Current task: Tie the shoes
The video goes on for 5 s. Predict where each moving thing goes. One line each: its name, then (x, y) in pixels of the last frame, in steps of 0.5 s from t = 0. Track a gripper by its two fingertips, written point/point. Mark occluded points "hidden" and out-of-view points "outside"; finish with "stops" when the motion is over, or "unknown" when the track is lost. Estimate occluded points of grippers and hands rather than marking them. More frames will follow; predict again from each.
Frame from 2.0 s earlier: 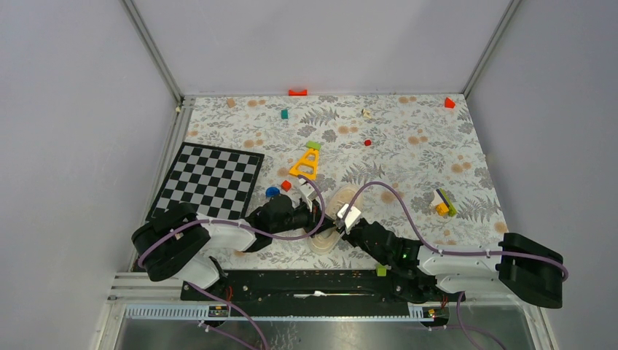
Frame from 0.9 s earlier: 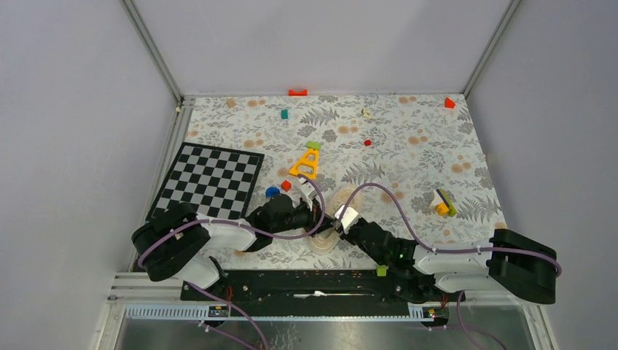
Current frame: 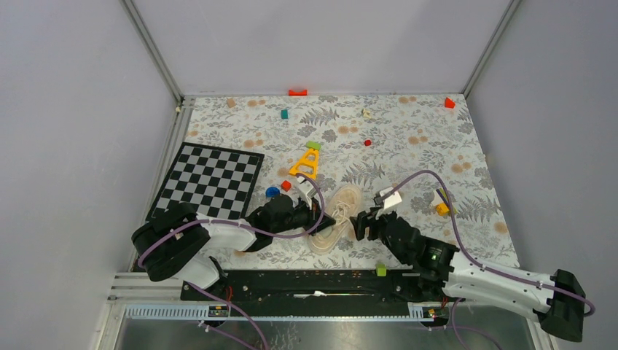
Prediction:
robot's right gripper: (351, 217)/(370, 208) (345, 209)/(359, 205) (339, 209)/(347, 206) (339, 207)/(347, 204) (341, 206)/(349, 203) (338, 208)/(346, 204) (337, 208)/(341, 206) (339, 203)/(339, 203) (337, 206)/(337, 206) (339, 209)/(339, 209) (337, 214)/(337, 214)

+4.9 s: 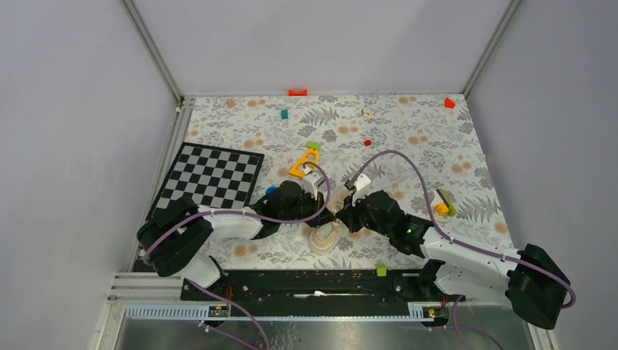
robot's right gripper: (337, 214)/(337, 214) (340, 216)/(340, 216) (345, 215)/(345, 215) (342, 217)/(346, 214) (343, 214)/(343, 214) (343, 219)/(343, 219) (334, 226)/(334, 226) (335, 226)/(335, 226) (332, 227)/(332, 227) (334, 227)/(334, 227) (334, 229)/(338, 225)

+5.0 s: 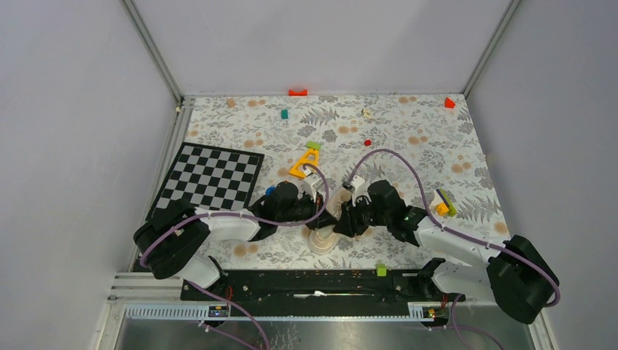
robot's right gripper: (334, 229)/(338, 225) (335, 225)/(342, 219) (337, 225)/(337, 225) (334, 228)/(334, 228) (329, 233)/(329, 233) (332, 234)/(335, 230) (334, 234)/(342, 227) (339, 228)/(350, 220) (350, 216)/(363, 208) (356, 226)/(359, 225) (357, 210)/(357, 210)

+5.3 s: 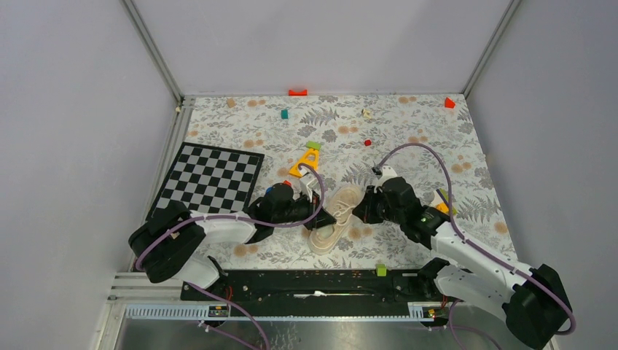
robot's left gripper: (336, 220)/(336, 220) (336, 219)/(336, 219) (334, 218)/(334, 218) (332, 216)/(332, 216) (331, 216)/(331, 217) (330, 217)/(331, 217) (331, 214)/(332, 214) (331, 208)/(331, 209) (321, 210)/(322, 210) (308, 208)/(308, 208) (309, 219)/(310, 219)
robot's right gripper: (354, 211)/(354, 211) (372, 212)/(372, 212) (375, 229)/(386, 232) (367, 217)/(375, 219) (371, 223)/(375, 223) (381, 224)/(381, 224) (396, 227)/(396, 227) (405, 229)/(405, 229) (410, 228)/(410, 228) (413, 229)/(413, 229) (415, 231)/(415, 231)

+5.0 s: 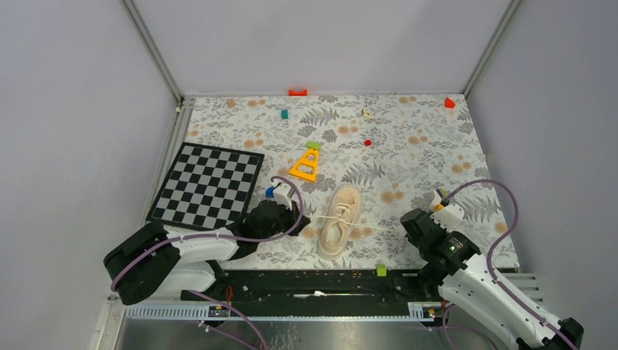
robot's left gripper: (309, 219)/(309, 219) (320, 208)/(320, 208) (322, 205)/(322, 205) (322, 205)/(322, 206) (320, 205)/(322, 206) (317, 204)/(328, 212) (321, 199)/(332, 209) (333, 205)/(334, 207) (335, 216)/(335, 216) (337, 216)/(339, 219) (337, 214)/(342, 221)
robot's right gripper: (415, 231)/(415, 231) (392, 210)/(401, 212) (324, 211)/(332, 205) (322, 206)/(330, 200) (328, 201)/(328, 201) (340, 204)/(340, 204) (344, 204)/(344, 204) (345, 205)/(345, 205) (342, 209)/(342, 209) stops

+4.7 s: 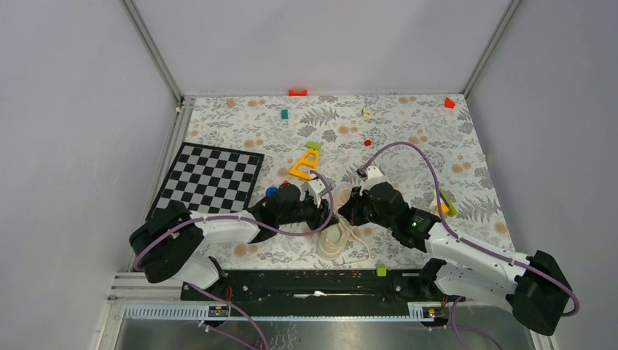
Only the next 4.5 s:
robot's left gripper: (335, 215)/(339, 220) (338, 214)/(343, 220) (338, 211)/(345, 221) (322, 207)/(341, 223) (310, 200)/(332, 214) (305, 209)/(323, 220) (316, 215)/(316, 215) (309, 212)/(319, 219) (315, 203)/(331, 221) (324, 202)/(338, 223)

